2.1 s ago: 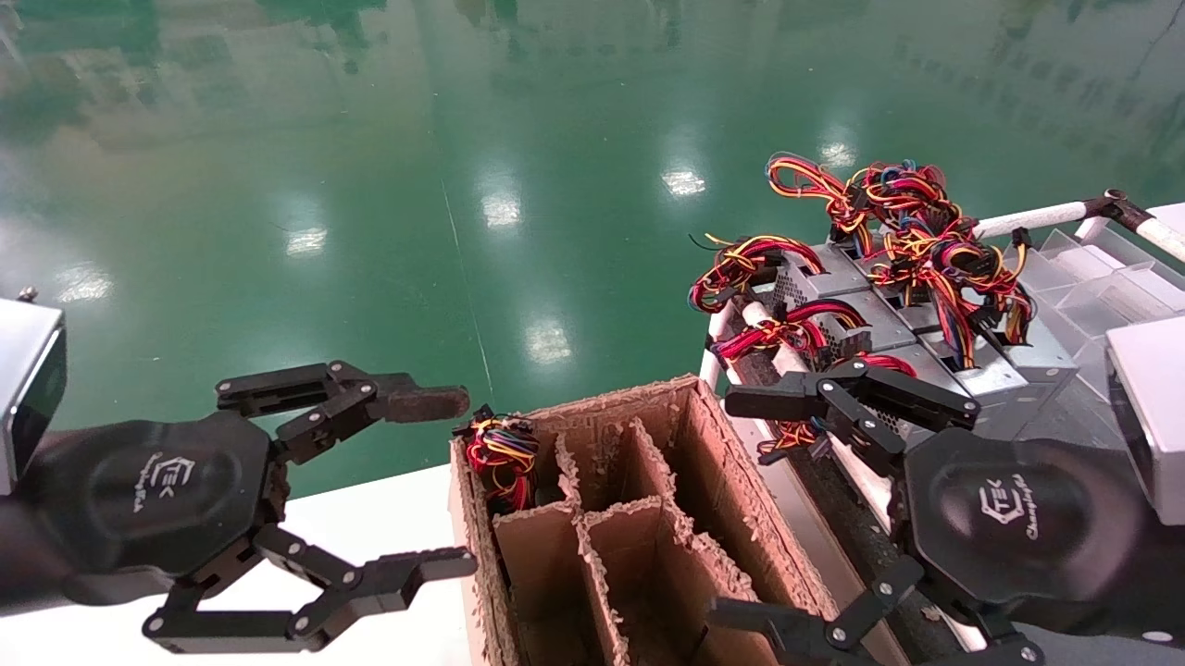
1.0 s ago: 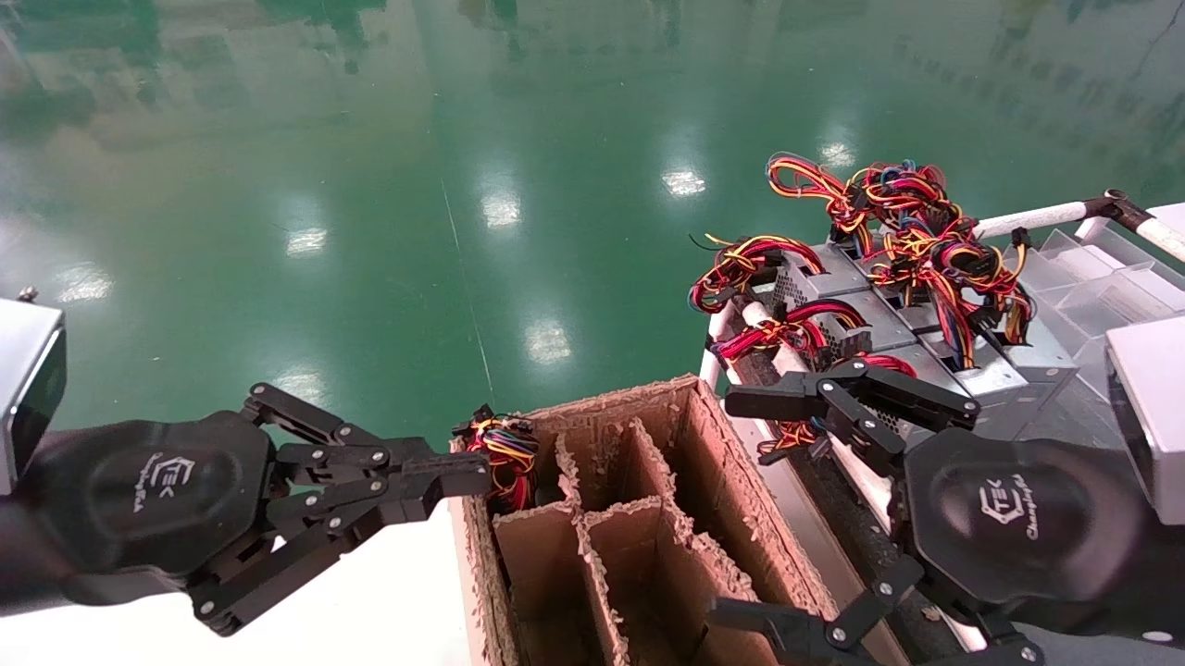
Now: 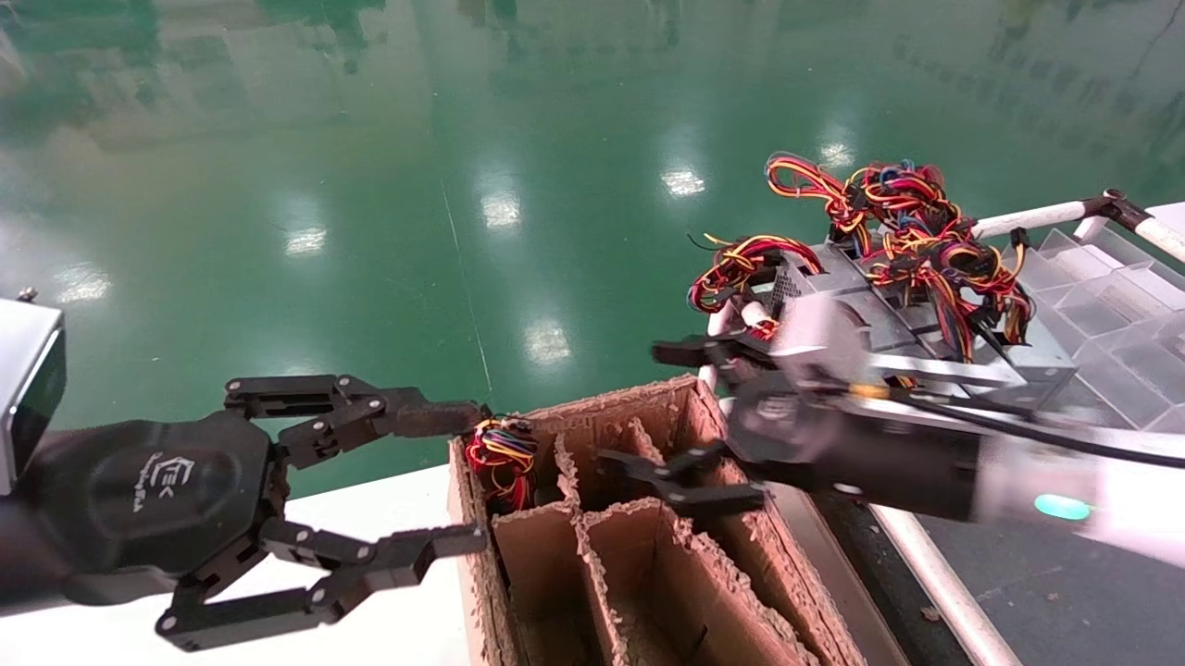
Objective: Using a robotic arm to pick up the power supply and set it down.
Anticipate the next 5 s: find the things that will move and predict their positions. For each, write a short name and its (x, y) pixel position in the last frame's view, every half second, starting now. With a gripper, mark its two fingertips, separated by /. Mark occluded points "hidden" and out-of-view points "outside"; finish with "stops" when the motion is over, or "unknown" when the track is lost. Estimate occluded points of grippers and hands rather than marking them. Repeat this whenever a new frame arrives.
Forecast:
gray power supply with colored cables: (520, 507) (520, 507) (520, 507) (520, 507) (518, 503) (544, 418) (679, 237) (934, 330) (1090, 434) (1075, 519) (972, 470)
robot's left gripper: (464, 446)/(463, 375) (445, 489)/(447, 343) (429, 512)/(434, 329) stops
robot's right gripper: (620, 468)/(653, 381) (518, 473)/(551, 400) (492, 495)/(517, 426) (494, 488)/(508, 445) (497, 461)/(502, 446) (535, 322)/(538, 314) (723, 75)/(728, 65) outside outside (1175, 385)/(1179, 377) (1027, 371)/(1031, 364)

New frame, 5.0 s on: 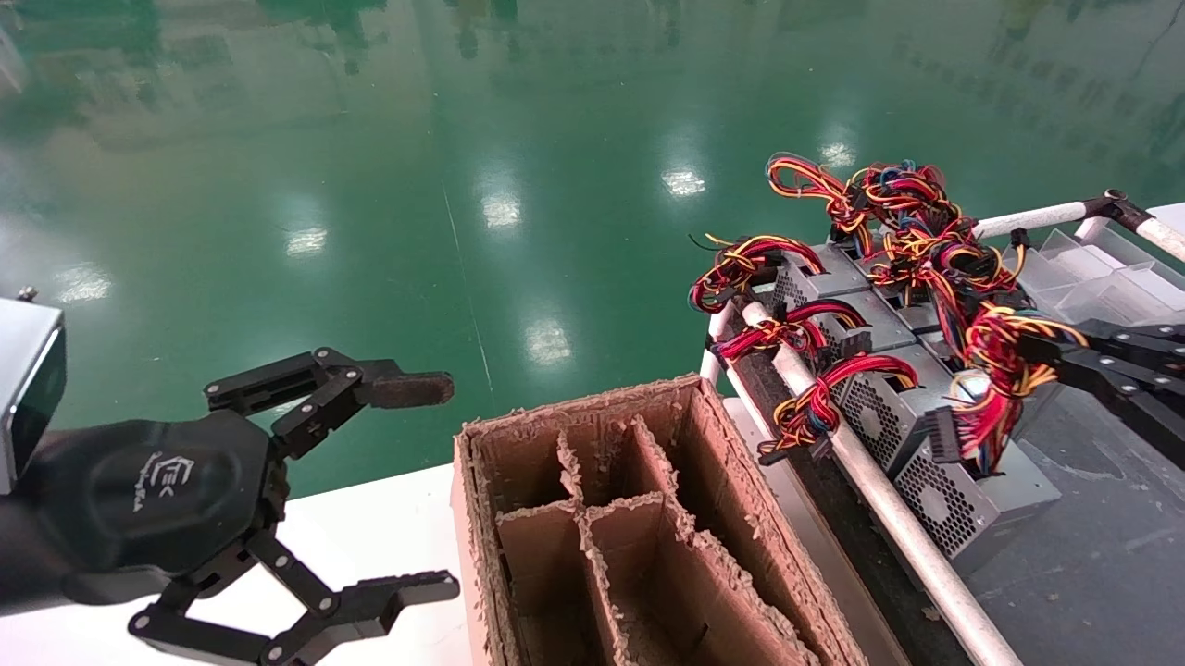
gray power supply with colored cables: (972, 470) (964, 465) (956, 465) (947, 467) stops
robot's right gripper: (1027, 371)/(1031, 364) (989, 340)/(994, 334) (982, 350)/(987, 342) (1005, 364)/(1019, 344) (1035, 297)/(1065, 251) (953, 354)/(984, 276) (865, 427)/(888, 323) (783, 517)/(796, 385) (719, 615)/(725, 451) stops

